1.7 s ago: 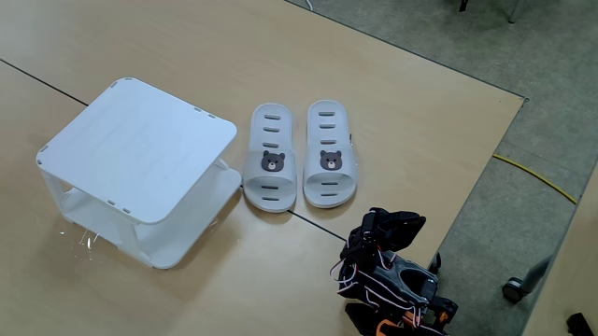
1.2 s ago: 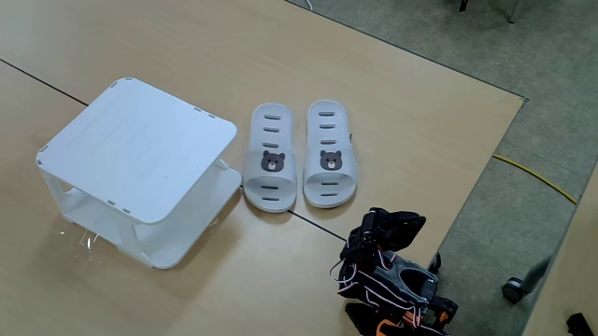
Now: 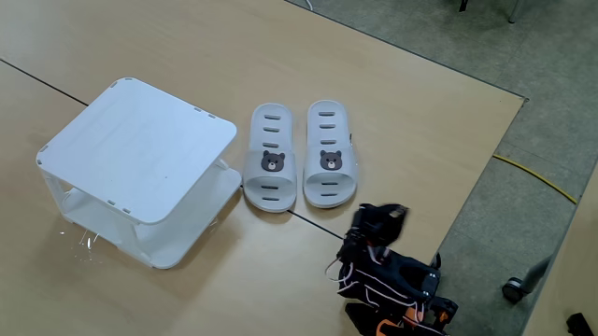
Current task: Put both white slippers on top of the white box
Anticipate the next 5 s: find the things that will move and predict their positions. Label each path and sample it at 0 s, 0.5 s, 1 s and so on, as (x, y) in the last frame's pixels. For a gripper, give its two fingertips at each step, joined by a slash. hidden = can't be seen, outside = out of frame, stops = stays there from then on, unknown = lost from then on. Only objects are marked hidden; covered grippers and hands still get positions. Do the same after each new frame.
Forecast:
white slipper with bear: (270, 158) (270, 158) (270, 158) (270, 158) (270, 158) (270, 158) (274, 155) (275, 153) (288, 86) (278, 50) (186, 103)
black robot gripper: (408, 209)/(405, 207) (367, 198)/(364, 198) (326, 187)/(324, 189) (285, 175)/(284, 180) (281, 168)/(277, 183) (273, 156)/(269, 177) (273, 143)/(273, 173) (277, 147)/(278, 166) (290, 78)/(290, 94) (282, 40)/(281, 57) (199, 92)/(203, 108)

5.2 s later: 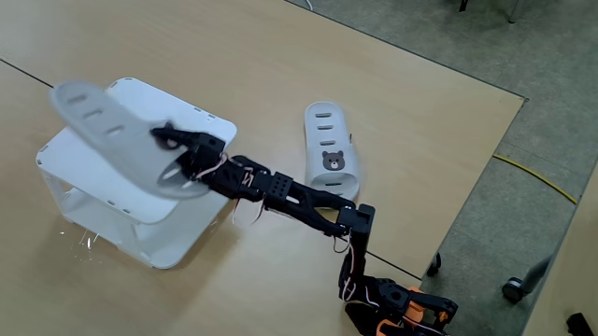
white slipper with bear: (131, 142) (108, 170) (112, 154) (112, 161) (112, 170) stops
black robot gripper: (149, 131)/(157, 146) (121, 158)/(132, 169) (123, 144)/(132, 157) (121, 143)/(131, 164) (122, 152)/(132, 176) (135, 158)/(141, 180) (179, 146)/(180, 160) (240, 121)/(236, 127) (277, 141)/(274, 145) (308, 169)/(306, 175) (339, 178)/(337, 189)

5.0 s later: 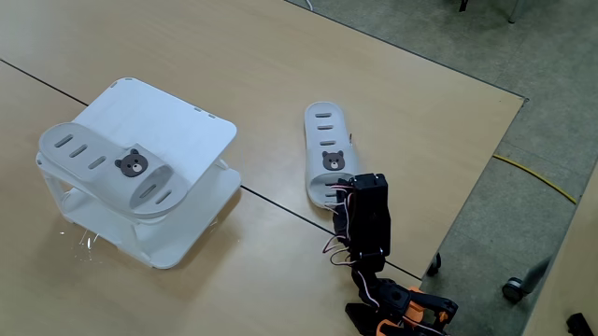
white slipper with bear: (331, 155) (331, 155) (331, 155) (331, 144) (330, 98) (307, 68) (219, 95) (177, 111) (157, 118) (156, 124) (159, 128)
black robot gripper: (339, 178)/(337, 189) (338, 163)/(334, 178) (334, 146)/(331, 172) (332, 132)/(331, 151) (331, 81)/(329, 95) (310, 52)/(309, 68) (227, 81)/(230, 96) (183, 96)/(189, 112) (161, 102)/(168, 120) (158, 107)/(167, 130) (167, 115)/(174, 139)

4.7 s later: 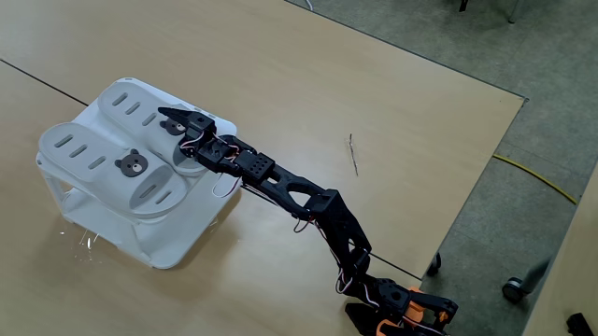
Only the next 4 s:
black robot gripper: (158, 109)/(168, 135) (172, 119)/(179, 142) (191, 118)/(192, 135) (223, 77)/(218, 80) (303, 139)/(296, 139) (359, 188)/(353, 187) (424, 222)/(418, 218) stops

